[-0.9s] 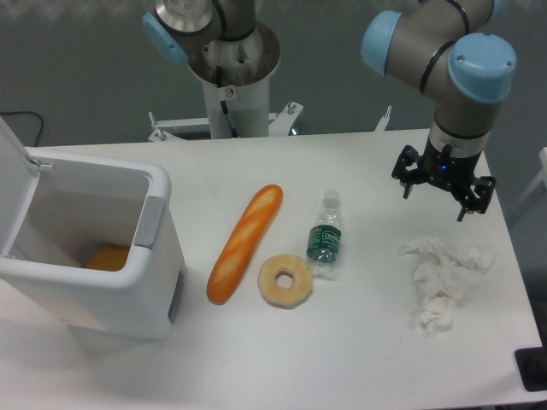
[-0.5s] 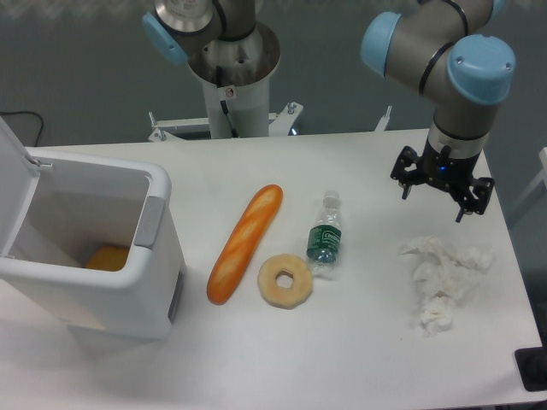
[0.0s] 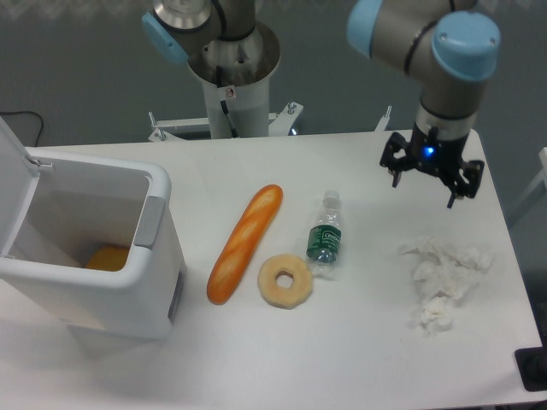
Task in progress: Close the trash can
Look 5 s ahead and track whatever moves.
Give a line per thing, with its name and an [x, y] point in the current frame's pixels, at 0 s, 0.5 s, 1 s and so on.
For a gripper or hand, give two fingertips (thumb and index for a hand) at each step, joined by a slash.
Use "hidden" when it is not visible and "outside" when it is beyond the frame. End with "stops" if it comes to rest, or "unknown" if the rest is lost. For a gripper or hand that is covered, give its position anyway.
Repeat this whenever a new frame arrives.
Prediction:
white trash can lid: [9, 184] [9, 184] [9, 184] [9, 184] [9, 184] [9, 184] [9, 184] [10, 183] [13, 180] [25, 185] [51, 200]
gripper: [448, 203]/[398, 184] [413, 171]/[356, 161] [295, 139]/[236, 131] [200, 132]/[141, 117] [109, 130]/[53, 100] [57, 121]/[1, 87] [18, 140]/outside [22, 142]/outside [58, 149]/outside [110, 160]/[41, 139] [158, 180]/[90, 166]

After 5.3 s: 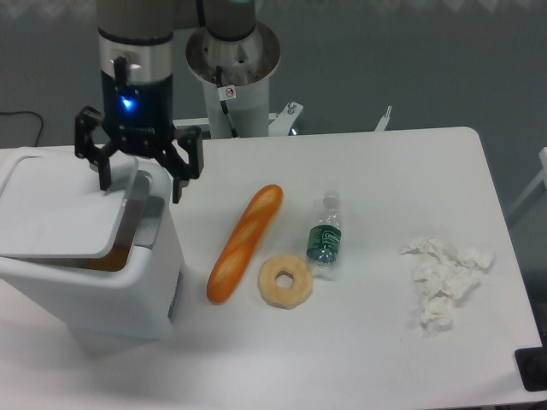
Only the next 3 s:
human hand: outside outside outside outside outside [0, 360]/[32, 328] [34, 300]/[17, 221]
gripper: [172, 199]/[106, 187] [188, 215]/[124, 205] [197, 223]/[134, 214] [198, 228]/[135, 220] [220, 220]/[154, 213] [368, 210]/[307, 204] [478, 196]/[423, 183]

